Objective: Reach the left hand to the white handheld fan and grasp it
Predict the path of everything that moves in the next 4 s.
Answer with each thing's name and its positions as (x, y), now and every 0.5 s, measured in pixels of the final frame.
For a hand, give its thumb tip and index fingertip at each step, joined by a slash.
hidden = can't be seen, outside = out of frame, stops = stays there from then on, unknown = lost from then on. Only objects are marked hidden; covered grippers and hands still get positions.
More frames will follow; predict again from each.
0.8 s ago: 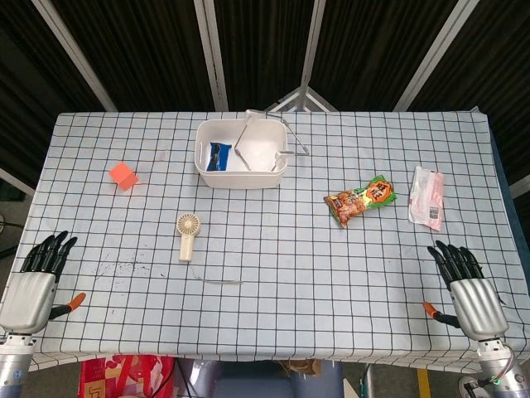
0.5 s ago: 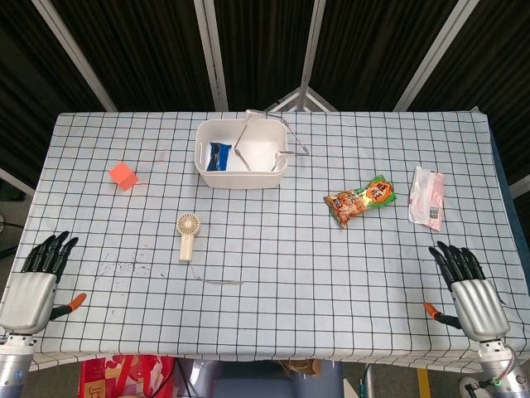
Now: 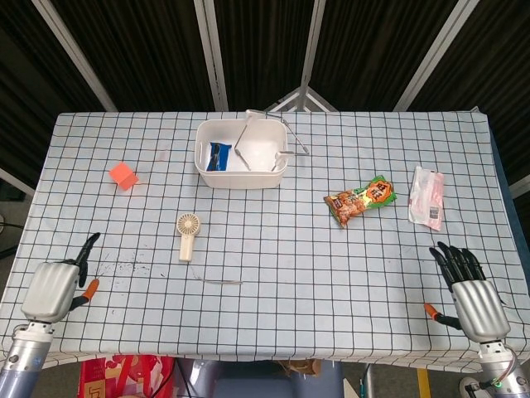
left robot hand: (97, 280)/(99, 234) (146, 266)/(156, 230) (171, 268)/(181, 235) (174, 269)/(184, 237) (176, 269)/(186, 237) (176, 269)/(186, 237) (177, 268)/(187, 235) (178, 265)/(188, 232) (161, 269)/(169, 226)

